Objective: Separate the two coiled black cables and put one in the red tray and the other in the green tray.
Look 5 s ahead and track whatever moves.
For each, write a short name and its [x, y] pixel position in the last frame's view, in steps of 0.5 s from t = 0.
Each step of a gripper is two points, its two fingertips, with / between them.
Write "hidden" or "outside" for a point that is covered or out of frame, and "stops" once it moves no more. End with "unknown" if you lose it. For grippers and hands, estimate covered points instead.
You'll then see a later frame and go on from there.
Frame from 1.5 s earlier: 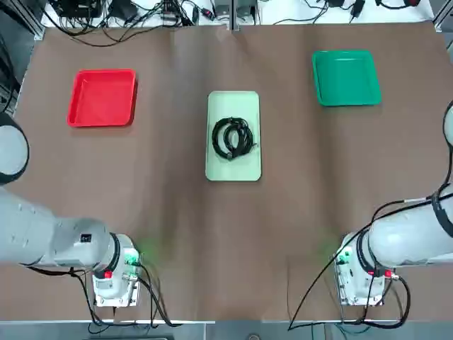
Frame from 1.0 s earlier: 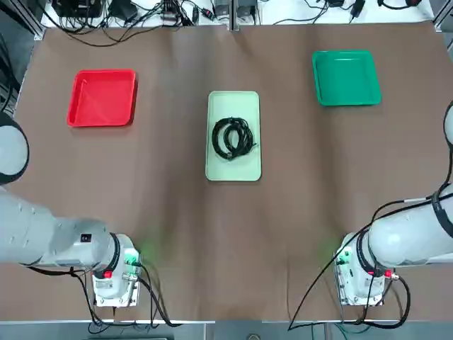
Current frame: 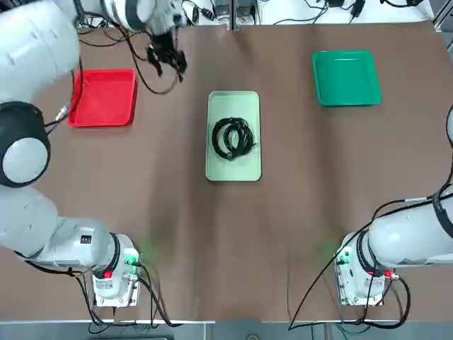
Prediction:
large coiled black cable: [231, 138] [231, 138] [231, 138] [231, 138] [231, 139] [232, 139] [232, 139] [232, 139] [232, 139] [231, 140] [228, 126]
small coiled black cable: [238, 139] [238, 139] [238, 139] [238, 139] [238, 139] [239, 140] [239, 140] [239, 140] [239, 140] [238, 142] [234, 129]
left gripper: [161, 76]/[181, 81] [180, 98]/[199, 101] [199, 120]/[217, 122] [206, 131]/[220, 132] [208, 133]/[219, 133] [209, 130]/[220, 130] [209, 128]/[222, 128] [212, 130]/[224, 130] [214, 133]/[222, 132] [216, 132]/[219, 131] [213, 115]/[216, 114]
right gripper: outside outside [348, 28]/[368, 38] [325, 39]/[341, 54] [317, 57]/[328, 75] [317, 64]/[325, 84] [317, 69]/[324, 91] stops

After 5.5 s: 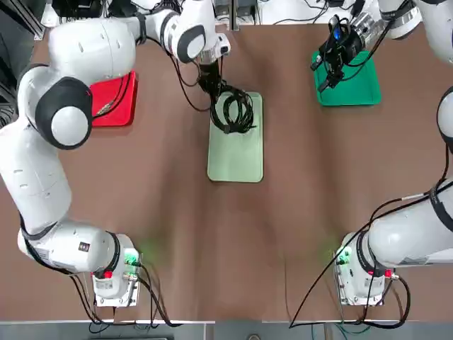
large coiled black cable: [231, 110] [241, 91] [250, 72] [259, 57] [263, 61] [263, 60] [253, 61] [237, 60] [202, 57] [164, 54] [130, 73]
small coiled black cable: [239, 112] [249, 91] [260, 70] [269, 55] [273, 59] [273, 58] [290, 63] [309, 66] [331, 67] [340, 79] [342, 84]
left gripper: [214, 98]/[217, 96] [222, 82]/[225, 80] [229, 67]/[232, 64] [236, 55]/[239, 52] [241, 59]/[243, 57] [241, 59]/[243, 56] [231, 56]/[234, 54] [216, 54]/[219, 51] [182, 48]/[185, 45] [144, 47]/[147, 44] [111, 65]/[114, 62]
right gripper: [311, 69]/[319, 91] [302, 65]/[307, 88] [293, 60]/[295, 84] [285, 55]/[286, 80] [285, 60]/[286, 74] [285, 64]/[287, 69] [303, 65]/[304, 69] [321, 65]/[323, 69] [342, 66]/[344, 70] [349, 79]/[352, 82] [352, 82]/[355, 85]

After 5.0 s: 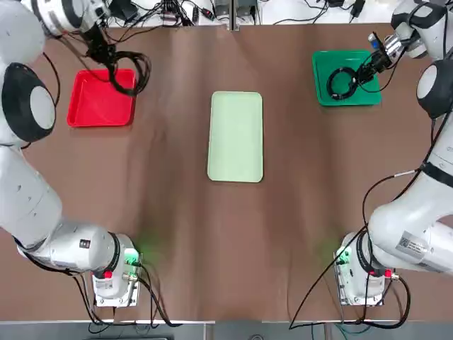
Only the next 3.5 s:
large coiled black cable: [130, 73] [103, 79] [97, 85] [96, 91] [96, 96] stops
left gripper: [111, 65]/[114, 62] [84, 71]/[87, 68] [76, 68]/[83, 66] [73, 64]/[86, 62] [71, 59]/[89, 58] outside outside outside

